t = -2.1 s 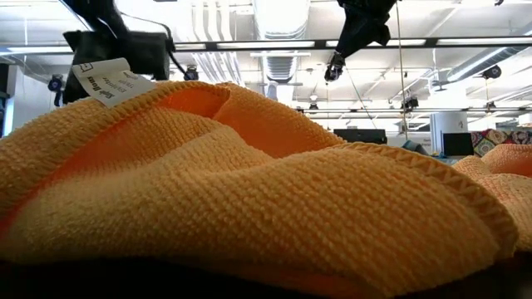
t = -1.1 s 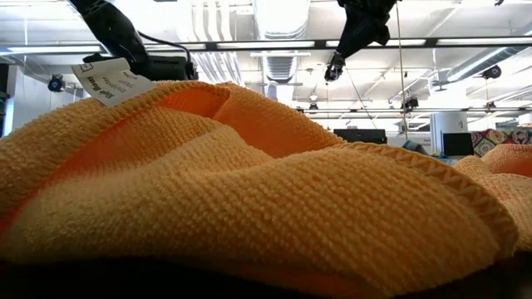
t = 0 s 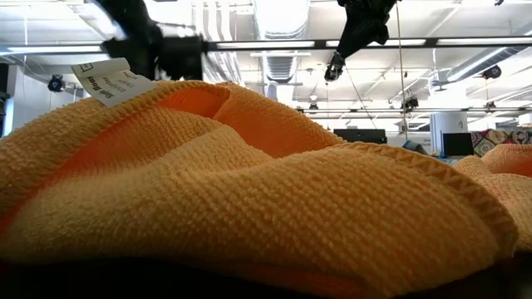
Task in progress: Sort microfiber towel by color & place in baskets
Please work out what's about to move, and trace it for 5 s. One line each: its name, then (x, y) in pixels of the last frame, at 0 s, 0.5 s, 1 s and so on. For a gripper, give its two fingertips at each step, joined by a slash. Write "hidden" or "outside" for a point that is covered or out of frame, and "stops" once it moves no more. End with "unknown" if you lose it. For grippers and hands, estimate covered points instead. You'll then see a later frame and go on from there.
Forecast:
orange microfiber towel: hidden (198, 115) (180, 50) (151, 27) (143, 34) (149, 61) (155, 88) hidden hidden hidden hidden
robot's left gripper: (144, 170)/(144, 170) (188, 83)/(189, 83) (181, 21)/(181, 21) outside (145, 0)/(145, 0) (152, 45)/(152, 45) (146, 69)/(147, 69) (137, 76)/(144, 75) (150, 74)/(156, 67) (180, 15)/(182, 2) (188, 23)/(190, 10)
robot's right gripper: (342, 52)/(345, 56) (342, 52)/(345, 56) (342, 52)/(345, 56) (342, 52)/(345, 56) (342, 52)/(345, 56) (342, 52)/(345, 56) (342, 52)/(345, 56) (342, 52)/(345, 56) (342, 52)/(345, 56) (344, 53)/(348, 58) (350, 54)/(355, 62)

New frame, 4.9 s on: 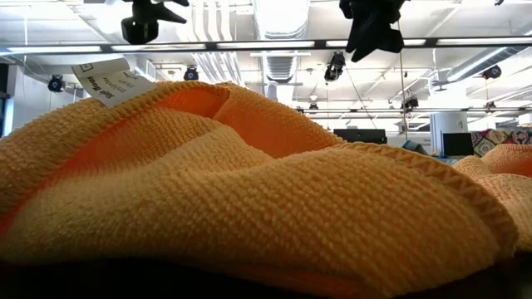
robot's left gripper: (186, 21)/(188, 8) (188, 25)/(191, 13) (180, 21)/(181, 9) (177, 15)/(176, 3) (168, 17)/(167, 5) (158, 11)/outside (153, 7)/outside (151, 7)/outside (150, 6)/outside stops
robot's right gripper: (351, 52)/(355, 60) (344, 76)/(349, 84) (320, 106)/(325, 112) (320, 143)/(318, 144) (307, 143)/(299, 140) (298, 139)/(290, 137) (302, 136)/(293, 136) (318, 153)/(307, 152) (319, 196)/(309, 192) (300, 185)/(297, 184) (300, 168)/(300, 168)

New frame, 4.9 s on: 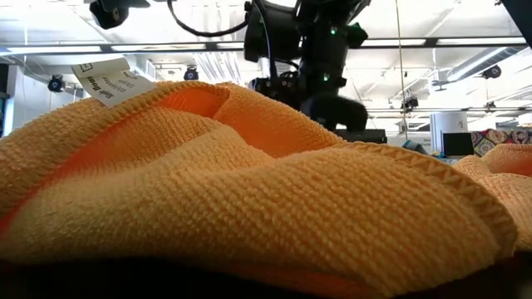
blue microfiber towel: hidden (281, 149) (268, 109) (255, 68) (273, 56) (296, 63) (341, 63) (374, 85) (391, 97) (401, 105) (398, 107)
robot's left gripper: (149, 5)/outside outside outside outside outside outside outside outside outside stops
robot's right gripper: (297, 177)/(297, 177) (287, 100)/(287, 100) (259, 12)/(259, 12) outside outside outside outside (362, 21)/(362, 21) (385, 41)/(385, 41) (390, 50)/(390, 50) (385, 52)/(385, 52)

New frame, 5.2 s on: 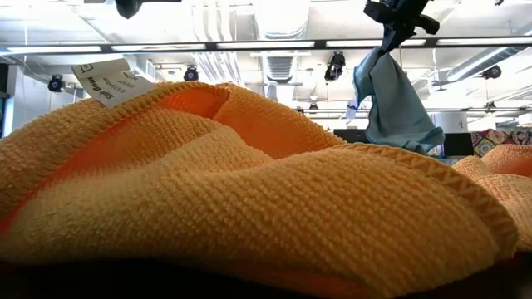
blue microfiber towel: (396, 108) (396, 153) (397, 161) stops
robot's left gripper: outside outside outside outside outside outside (200, 47)/(202, 36) (216, 111)/(221, 104) (219, 150)/(225, 145) (222, 181)/(229, 178) (220, 201)/(227, 197)
robot's right gripper: (385, 53)/(385, 53) (400, 62)/(407, 62) (389, 58)/(395, 59) (354, 30)/(357, 34) outside outside outside outside/(335, 5) outside/(338, 1) outside/(344, 6) (345, 1)/(346, 7)

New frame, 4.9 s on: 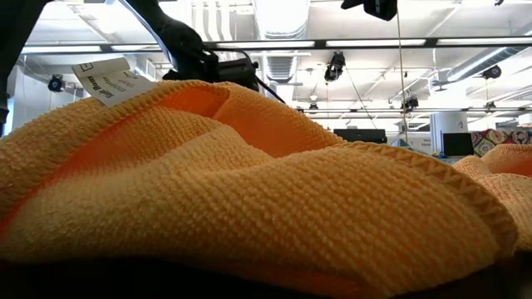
orange microfiber towel: hidden hidden hidden hidden (266, 71) (240, 48) (213, 25) (186, 13) (157, 17) (134, 53) (129, 69)
robot's left gripper: (220, 199)/(227, 196) (221, 201)/(225, 199) (224, 193)/(224, 193) (281, 89)/(281, 89) (259, 18)/(259, 18) outside outside outside outside (124, 22)/(124, 22) (122, 39)/(122, 39)
robot's right gripper: (345, 1)/(346, 7) (345, 1)/(346, 7) (345, 1)/(346, 7) (345, 2)/(346, 8) (344, 5)/(346, 11) (344, 7)/(345, 12) (343, 9)/(345, 14) (343, 10)/(345, 16) (339, 18)/(341, 23) (333, 30)/(335, 35) (329, 40)/(332, 44)

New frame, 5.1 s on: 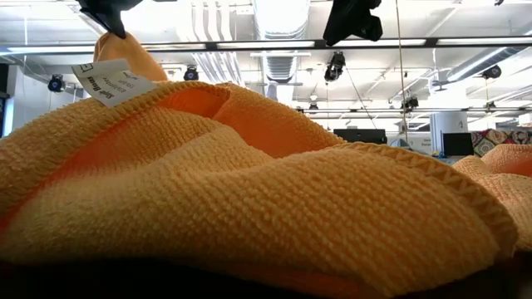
robot's left gripper: (122, 38)/(122, 38) (142, 54)/(142, 54) (149, 92)/(150, 92) (149, 96)/(151, 96) (145, 98)/(153, 95) (170, 9)/outside outside outside outside outside outside
robot's right gripper: (329, 40)/(332, 44) (330, 40)/(332, 44) (330, 40)/(332, 44) (330, 40)/(332, 44) (330, 40)/(332, 44) (325, 34)/(327, 39) (322, 23)/(325, 28) outside outside outside outside

